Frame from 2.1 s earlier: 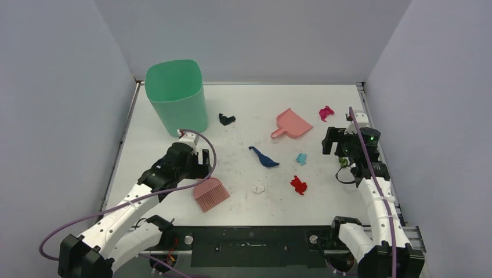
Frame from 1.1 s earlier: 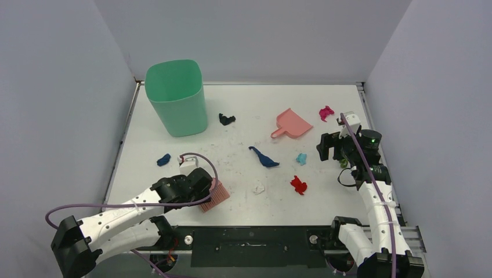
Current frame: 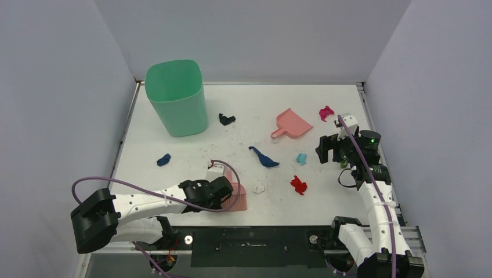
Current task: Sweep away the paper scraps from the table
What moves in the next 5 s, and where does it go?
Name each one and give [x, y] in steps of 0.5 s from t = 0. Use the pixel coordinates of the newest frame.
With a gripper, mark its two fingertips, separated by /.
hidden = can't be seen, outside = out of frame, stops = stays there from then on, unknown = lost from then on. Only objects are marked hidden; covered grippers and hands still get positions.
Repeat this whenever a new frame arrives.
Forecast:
pink hand brush: [234, 195] [238, 204] [237, 204] [239, 204] [241, 204] [245, 203] [245, 203] [241, 203] [236, 201] stops
robot's left gripper: [215, 202]/[217, 203] [217, 197]/[227, 201] [216, 189]/[224, 192] [218, 194]/[228, 196] [220, 208]/[227, 209] [224, 205]/[234, 207] [230, 209]/[234, 209] [226, 204]/[228, 204] [226, 201]/[227, 202] [228, 201]/[229, 202] [225, 195]/[235, 205]
robot's right gripper: [317, 149]/[338, 142] [317, 149]/[338, 142] [314, 151]/[334, 143] [312, 152]/[331, 143] [299, 158]/[316, 145] [297, 159]/[314, 145] [296, 160]/[312, 145] [274, 171]/[279, 151] [255, 187]/[249, 166] [250, 193]/[247, 187] [256, 194]/[255, 192]

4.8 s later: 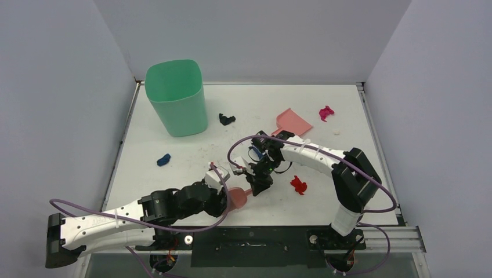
pink hand brush: [235, 199] [242, 198] [241, 202] [244, 203] [245, 207] [248, 205] [251, 202] [252, 200] [254, 198] [271, 170] [313, 137]
robot's left gripper: [223, 197]/[230, 203] [232, 194]/[241, 205] [230, 179]/[240, 192] [241, 195]/[244, 199] [237, 202]/[239, 204] [240, 199]/[242, 201] [245, 196]/[246, 197] [244, 193]/[246, 194] [247, 190]/[249, 191] [242, 175]/[253, 182] [245, 157]/[261, 168]
robot's right gripper: [253, 194]/[252, 192] [261, 196]/[260, 194] [263, 199]/[262, 197] [266, 200]/[265, 198] [273, 187]/[269, 172] [270, 184]/[265, 172] [269, 183]/[266, 177] [268, 182]/[266, 178] [268, 180]/[267, 178] [285, 158]/[285, 156] [335, 132]/[336, 131]

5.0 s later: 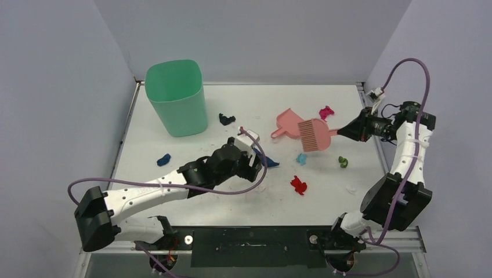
pink hand brush: [317, 134] [359, 118] [353, 134] [356, 129] [355, 130] [350, 130] [345, 130] [343, 130] stops
pink dustpan: [292, 124] [292, 124] [292, 124] [292, 124] [293, 124] [281, 125] [264, 136] [252, 166] [242, 195] [243, 204] [241, 201]
robot's left gripper: [245, 155]/[261, 166] [259, 129]/[276, 139] [268, 129]/[280, 138] [273, 128]/[281, 134] [275, 132]/[279, 136] [271, 127]/[276, 131] [243, 149]/[248, 152] [222, 191]/[228, 194] [218, 213]/[223, 216] [220, 218]/[231, 225] [217, 221]/[230, 229]
robot's right gripper: [337, 131]/[339, 130] [369, 124]/[372, 124] [362, 140]/[365, 140] [364, 138]/[367, 138] [364, 138]/[367, 138] [359, 137]/[362, 138] [354, 136]/[357, 136] [349, 136]/[352, 136] stops

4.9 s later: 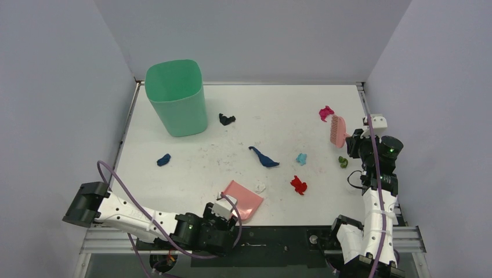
pink hand brush: [340, 132] [340, 132] [366, 123] [378, 164] [336, 167] [317, 171] [293, 153] [268, 134] [261, 167] [265, 179] [302, 143]
pink dustpan: [241, 201] [241, 201] [251, 202] [255, 220] [249, 220] [249, 216] [252, 214] [255, 213] [259, 205] [263, 201] [271, 208]
long dark blue paper scrap: [264, 158] [264, 158] [264, 158] [264, 158] [264, 158] [264, 158] [264, 158] [264, 158] [262, 186] [263, 196] [269, 194]
white paper scrap: [261, 187] [261, 187] [261, 187] [261, 187] [261, 187] [261, 187] [261, 187] [261, 188] [260, 201] [262, 206] [267, 213]
green paper scrap: [343, 162] [343, 162] [343, 162] [343, 162] [321, 164] [301, 173] [298, 175] stops
robot's left gripper: [218, 220]/[231, 228] [221, 222]/[226, 224] [225, 221]/[230, 225] [228, 232]/[232, 237] [220, 232]/[225, 237] [221, 230]/[226, 234] [222, 228]/[227, 232] [228, 226]/[233, 229] [232, 217]/[238, 220] [240, 213]/[245, 216] [243, 218]/[248, 222]
robot's right gripper: [348, 138]/[351, 137] [348, 138]/[351, 137] [372, 124]/[375, 123] [375, 165]/[379, 164] [335, 161]/[337, 159] [321, 164]/[323, 162] [320, 132]/[322, 130] [271, 129]/[272, 126] [264, 159]/[265, 156] [271, 168]/[271, 165] [308, 128]/[310, 125]

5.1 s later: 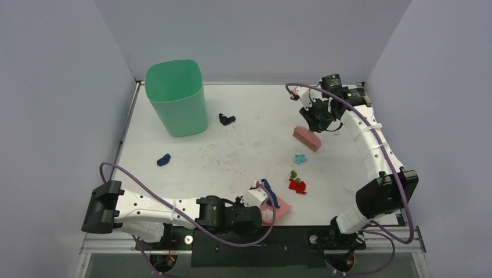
pink hand brush: [308, 137] [304, 151] [279, 167] [294, 156] [316, 158] [303, 172] [301, 174] [305, 163] [305, 155] [301, 152] [298, 150]
pink dustpan: [272, 210] [273, 207] [283, 195] [283, 188] [278, 201] [286, 199] [290, 195] [287, 189] [273, 168] [254, 137] [235, 104]
long dark blue paper scrap: [270, 194] [272, 194] [270, 185] [272, 178] [269, 189] [276, 189] [275, 188] [273, 183] [260, 164] [242, 136] [227, 107]
white paper scrap: [268, 214] hidden hidden hidden hidden hidden hidden hidden hidden hidden [235, 113]
light blue paper scrap: [301, 159] [299, 160] [279, 176] [278, 177] hidden hidden hidden hidden hidden hidden hidden
red paper scrap: [298, 187] [298, 187] [299, 190] [301, 181] [301, 183] [294, 187] [295, 188] [289, 185] [273, 165] [252, 133] [232, 98]
green paper scrap: [294, 176] [294, 176] hidden [293, 192] [288, 209] [297, 208] [301, 203] [299, 196] [284, 173] [262, 138] [243, 101]
robot's left gripper: [243, 220]/[248, 224] [246, 220]/[251, 224] [261, 209]/[266, 213] [262, 203]/[266, 207] [253, 214]/[257, 219] [258, 218]/[263, 222] [267, 210]/[271, 215] [264, 204]/[269, 209] [259, 200]/[263, 204] [234, 170]/[240, 173] [216, 128]/[222, 129]
robot's right gripper: [311, 129]/[313, 127] [302, 145]/[304, 143] [287, 159]/[289, 158] [303, 146]/[304, 143] [320, 149]/[321, 147] [309, 163]/[310, 161] [305, 169]/[307, 166] [312, 154]/[314, 152] [314, 140]/[316, 138] [311, 144]/[313, 143] [314, 149]/[316, 148]

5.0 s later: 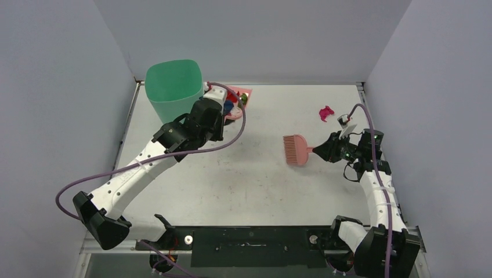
pink hand brush: [298, 150] [296, 154] [296, 154] [295, 154] [295, 154] [302, 148] [339, 114] [356, 101] [326, 114] [281, 139] [294, 126]
pink dustpan: [234, 103] [210, 68] [192, 58] [173, 60] [183, 55] [243, 73] [262, 145] [256, 169] [258, 173] stops
long dark blue paper scrap: [227, 106] [204, 74] [183, 68] [179, 94] hidden hidden hidden hidden hidden hidden hidden
white paper scrap: [234, 112] [212, 77] [191, 65] [172, 78] hidden hidden hidden hidden hidden hidden hidden
light blue paper scrap: hidden [197, 66] [176, 64] hidden hidden hidden hidden hidden hidden hidden hidden
red paper scrap: [232, 97] [207, 62] [184, 54] hidden hidden hidden hidden hidden hidden hidden hidden
green paper scrap: [243, 100] [218, 65] [183, 58] [165, 78] hidden hidden hidden hidden hidden hidden hidden
magenta paper scrap: [326, 113] [326, 113] [326, 113] [326, 113] [326, 113] [326, 113] [326, 113] [326, 113] [313, 123] [275, 153] [259, 172]
robot's left gripper: [215, 127]/[222, 129] [201, 95]/[207, 94] [193, 83]/[195, 79] [181, 83]/[180, 78] [181, 80]/[180, 76] [237, 103]/[242, 102] [238, 159]/[243, 162] [233, 177]/[237, 180] [234, 181]/[238, 184] stops
robot's right gripper: [314, 149]/[316, 148] [313, 151]/[315, 151] [312, 152]/[314, 151] [311, 152]/[313, 151] [311, 152]/[313, 151] [314, 151]/[316, 150] [354, 109]/[357, 108] [360, 99]/[362, 99] [325, 101]/[328, 99] [287, 132]/[288, 130] [298, 120]/[300, 119]

